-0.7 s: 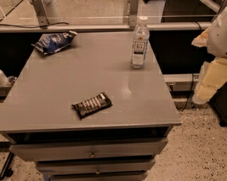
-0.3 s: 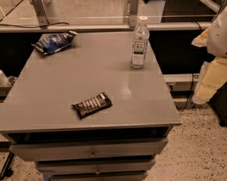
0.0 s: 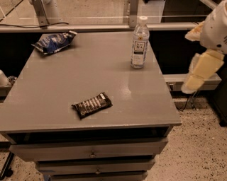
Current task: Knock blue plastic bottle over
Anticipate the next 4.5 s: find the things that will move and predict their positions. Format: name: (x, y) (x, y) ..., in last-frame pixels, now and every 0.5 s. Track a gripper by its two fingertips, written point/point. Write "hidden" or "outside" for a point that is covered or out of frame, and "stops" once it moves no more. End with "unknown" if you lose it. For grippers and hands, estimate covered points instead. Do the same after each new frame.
clear blue plastic bottle: (140, 44) (140, 44) (140, 44) (140, 44) (136, 43) (125, 47) (110, 52) (100, 57) (101, 58) (101, 58)
robot gripper: (185, 91)/(186, 37) (160, 72)/(166, 28) (140, 62)/(148, 26) (141, 64)/(148, 27) (139, 70)/(144, 31) (136, 70)/(141, 30) (135, 70)/(140, 29) (137, 68)/(142, 28) (145, 62)/(149, 26) (160, 51)/(165, 13)

